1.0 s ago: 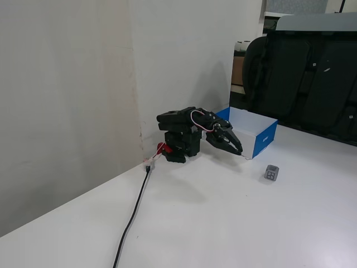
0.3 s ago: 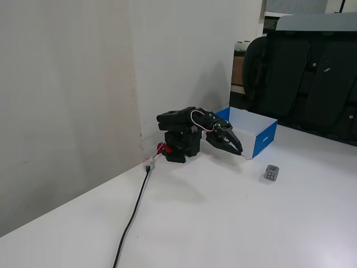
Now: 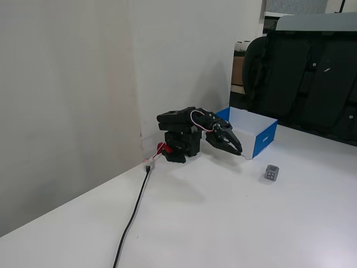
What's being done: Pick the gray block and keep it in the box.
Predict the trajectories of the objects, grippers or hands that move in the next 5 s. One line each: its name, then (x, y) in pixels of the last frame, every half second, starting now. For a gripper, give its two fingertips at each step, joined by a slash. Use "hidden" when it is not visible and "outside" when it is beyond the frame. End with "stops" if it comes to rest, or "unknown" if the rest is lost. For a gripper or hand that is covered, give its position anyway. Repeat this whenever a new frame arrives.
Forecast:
gray block: (272, 173) (272, 173) (272, 173) (272, 173) (272, 173) (272, 173) (268, 171) (267, 159) (260, 114) (247, 103) hidden
black robot gripper: (240, 155)/(242, 152) (242, 155)/(243, 151) (239, 147)/(241, 144) (250, 159)/(253, 158) (258, 165)/(270, 164) (264, 169)/(290, 166) (261, 175)/(278, 177) (260, 165)/(275, 168) (256, 122)/(268, 117) (245, 111)/(253, 106) (257, 122)/(260, 119)

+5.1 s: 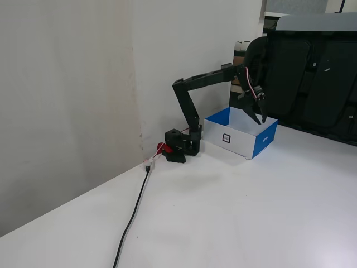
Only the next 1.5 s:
black robot gripper: (261, 125)/(263, 123) (251, 141)/(254, 138) (242, 152)/(244, 149) (239, 157)/(242, 154)

